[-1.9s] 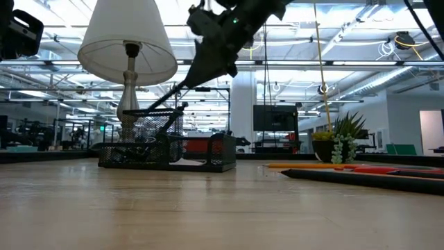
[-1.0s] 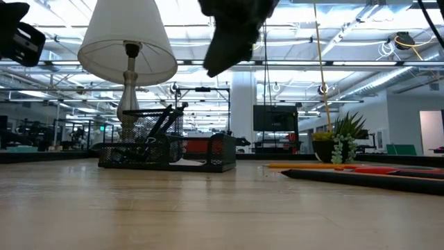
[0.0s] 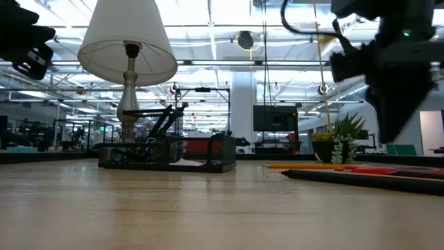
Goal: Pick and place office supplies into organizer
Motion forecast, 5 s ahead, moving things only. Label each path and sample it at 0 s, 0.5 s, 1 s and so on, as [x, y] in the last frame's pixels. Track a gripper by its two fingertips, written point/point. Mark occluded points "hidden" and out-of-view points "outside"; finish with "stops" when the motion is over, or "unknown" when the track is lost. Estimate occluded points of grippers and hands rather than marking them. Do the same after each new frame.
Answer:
red-handled scissors: [380, 169] [380, 169] [379, 169] [377, 169] [346, 149] [296, 114] [245, 79] [211, 76] [197, 71] [177, 80] [169, 93]
robot's left gripper: [51, 30]/[35, 16] [51, 37]/[34, 24] [51, 38]/[34, 24] [51, 38]/[34, 25] [51, 38]/[35, 25] [53, 39]/[38, 26] [53, 39]/[38, 26] [53, 46]/[38, 33] [52, 48]/[37, 36] [52, 51]/[37, 38] [50, 52]/[35, 39]
robot's right gripper: [392, 144]/[388, 144] [424, 173]/[418, 171] [424, 175]/[419, 174] [441, 197]/[440, 196] [393, 168]/[392, 166] [325, 117]/[324, 116] [266, 80]/[265, 78] [233, 69]/[231, 64] [215, 50]/[211, 44] [192, 59]/[189, 53] [184, 67]/[178, 59]

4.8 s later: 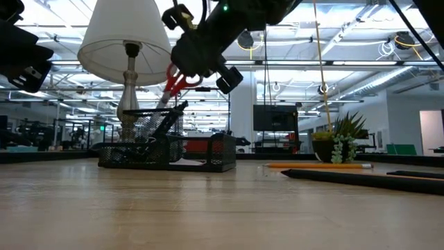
red-handled scissors: [169, 92] [170, 94] [158, 104] [140, 117] stops
robot's left gripper: [50, 51]/[35, 39] [50, 53]/[35, 41] [49, 54]/[34, 42] [49, 55]/[34, 42] [48, 60]/[34, 48] [52, 61]/[38, 50] [56, 62]/[44, 51] stops
robot's right gripper: [187, 72]/[182, 66] [182, 69]/[174, 58] [159, 58]/[151, 39] [195, 50]/[196, 35] [242, 66]/[248, 56] [277, 75]/[279, 79] [293, 117]/[293, 121] [281, 143]/[281, 144] [275, 166]/[275, 165] [277, 174]/[277, 174] [270, 167]/[270, 167]

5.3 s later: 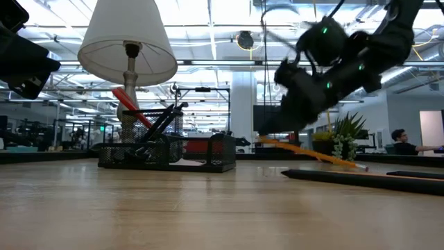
orange pencil: [311, 153] [317, 171] [319, 171] [321, 172] [321, 172] [321, 172] [321, 172] [321, 172] [322, 172] [325, 161] [325, 130]
robot's left gripper: [57, 63]/[45, 52] [58, 63]/[46, 53] [63, 66]/[53, 55] [68, 68]/[59, 58] stops
robot's right gripper: [257, 133]/[257, 133] [262, 101]/[261, 102] [317, 138]/[308, 145] [308, 163]/[302, 164] [305, 208]/[299, 204] [309, 209]/[305, 207] [311, 216]/[307, 213] [300, 227]/[297, 224] [303, 226]/[303, 226] [281, 181]/[281, 181] [265, 130]/[265, 130]

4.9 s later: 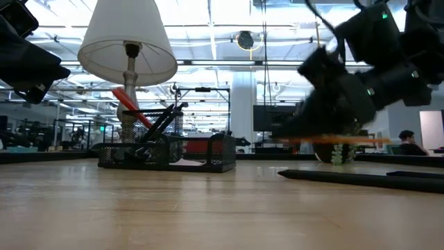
orange pencil: [330, 140] [288, 98] [220, 70] [167, 53] [154, 45] [154, 48] [144, 17] [134, 38] [125, 55] [124, 69] [125, 83]
robot's left gripper: [68, 71]/[59, 61] [69, 71]/[60, 61] [69, 71]/[60, 62] [68, 72]/[59, 62] [67, 75]/[58, 66] [71, 73]/[62, 63] [104, 61]/[101, 52] [84, 51]/[79, 43] [69, 46]/[63, 37] [65, 43]/[58, 34] [61, 42]/[54, 32]
robot's right gripper: [270, 141]/[270, 141] [236, 73]/[236, 73] [169, 39]/[170, 40] [126, 21]/[127, 22] [123, 5]/[123, 6] [122, 8]/[123, 9] outside outside [101, 9]/[101, 9] [94, 20]/[95, 21] [76, 15]/[77, 15]

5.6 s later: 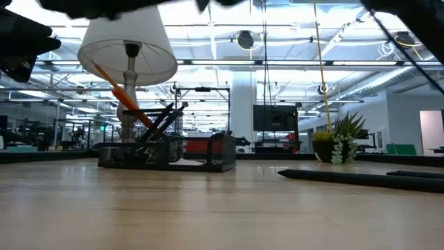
orange pencil: [126, 99] [126, 99] [126, 99] [127, 100] [130, 101] [137, 103] [146, 112] [148, 119] stops
black retractable pen: [368, 180] [368, 180] [368, 180] [368, 180] [368, 180] [368, 180] [368, 180] [368, 180] [368, 180] [366, 180] [357, 180]
robot's left gripper: [58, 41]/[49, 30] [40, 31]/[27, 18] [33, 30]/[19, 16] [33, 33]/[19, 20] [33, 38]/[19, 25] [33, 40]/[19, 27] [33, 40]/[20, 27] [34, 42]/[21, 30] [40, 45]/[28, 32] [55, 54]/[46, 42] [54, 59]/[45, 47]
robot's right gripper: [36, 3]/[37, 3] [75, 45]/[96, 42] [87, 67]/[106, 62] [91, 70]/[102, 68] [102, 72]/[104, 71] [105, 65]/[107, 65] [134, 86]/[139, 86] [122, 24]/[142, 29] [183, 44]/[194, 52] [339, 91]/[340, 104] [385, 171]/[387, 175]

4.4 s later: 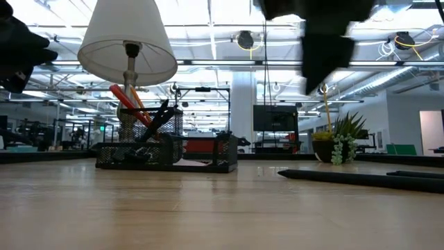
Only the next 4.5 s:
black retractable pen: [368, 180] [359, 180] [349, 179] [341, 179] [335, 178] [298, 146] [211, 88] [160, 68] [142, 61] [143, 77]
robot's left gripper: [55, 52]/[46, 41] [55, 59]/[46, 47] [56, 60]/[48, 48] [59, 66]/[50, 55] [57, 70]/[49, 60] [59, 71]/[51, 60] [59, 71]/[51, 61] [59, 71]/[51, 61] [59, 73]/[51, 64] [57, 74]/[49, 64]
robot's right gripper: [305, 81]/[307, 97] [392, 161]/[394, 167] [321, 181]/[325, 181] [283, 185]/[288, 183] [292, 203]/[293, 202] [244, 144]/[245, 145] [169, 53]/[170, 54] [149, 37]/[150, 38] [138, 34]/[139, 36] [135, 52]/[138, 53]

